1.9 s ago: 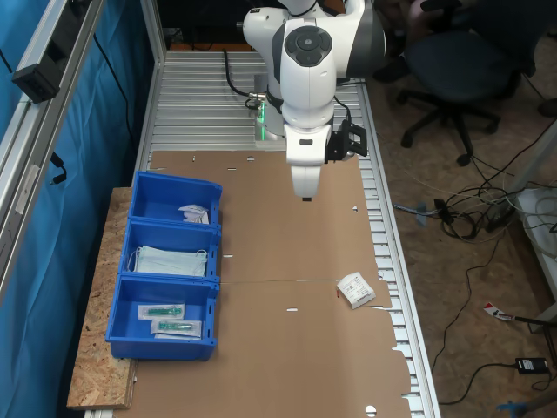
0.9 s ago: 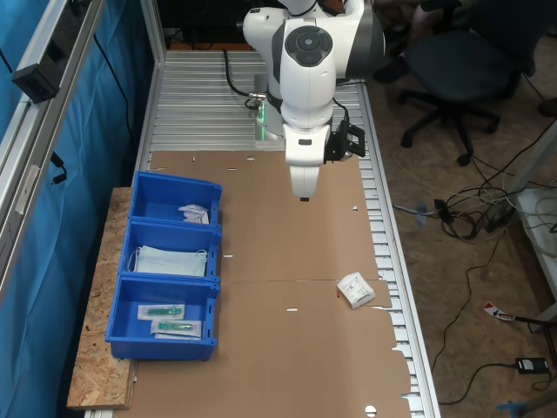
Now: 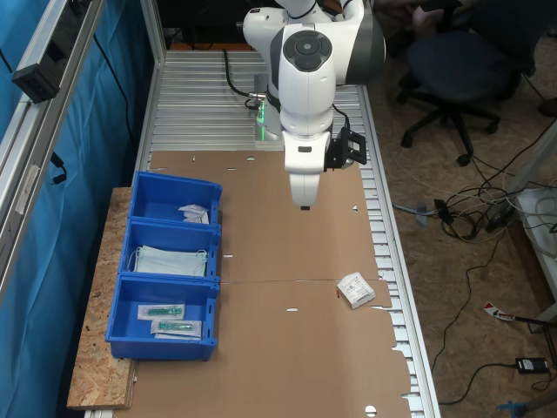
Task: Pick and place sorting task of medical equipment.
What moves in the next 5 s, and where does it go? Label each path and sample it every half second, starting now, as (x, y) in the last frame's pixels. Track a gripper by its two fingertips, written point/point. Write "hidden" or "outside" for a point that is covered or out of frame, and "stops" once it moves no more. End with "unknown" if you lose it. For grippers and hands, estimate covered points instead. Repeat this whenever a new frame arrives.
gripper: (304, 209)/(306, 178) (302, 234)/(304, 201) (301, 246)/(303, 213) (315, 246)/(315, 213) (341, 243)/(339, 210) (354, 249)/(351, 216) (353, 262)/(351, 231) (358, 274)/(356, 243) (365, 278)/(362, 247) (365, 285)/(361, 254) (360, 290)/(355, 260)

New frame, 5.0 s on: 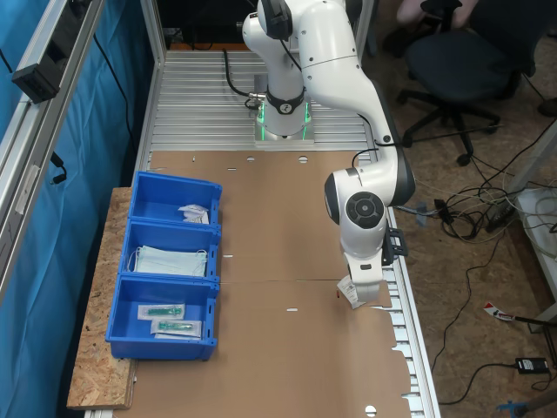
gripper: (360, 290)/(355, 260) (362, 294)/(352, 265) (363, 294)/(348, 267) (364, 299)/(346, 274) (367, 301)/(346, 278) (367, 302)/(345, 280) (367, 301)/(344, 280) (366, 301)/(343, 280) (366, 301)/(343, 280) (366, 301)/(344, 281) (357, 293)/(352, 288)

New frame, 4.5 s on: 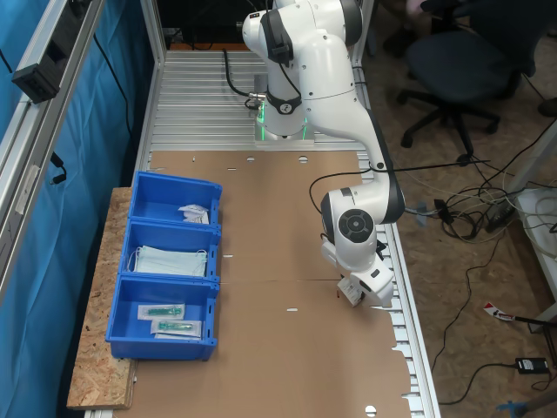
white gauze packet: (353, 289) (349, 289) (328, 277) (297, 256) hidden hidden hidden hidden hidden (181, 185) (176, 187)
gripper: (366, 301)/(344, 281) (357, 293)/(352, 288) (344, 293)/(341, 289) (307, 269)/(304, 265) (276, 224)/(274, 220) (243, 192)/(243, 187) (219, 180)/(220, 176) (203, 184)/(205, 179) (188, 190)/(190, 186) (176, 193)/(179, 190) (172, 194)/(175, 191)

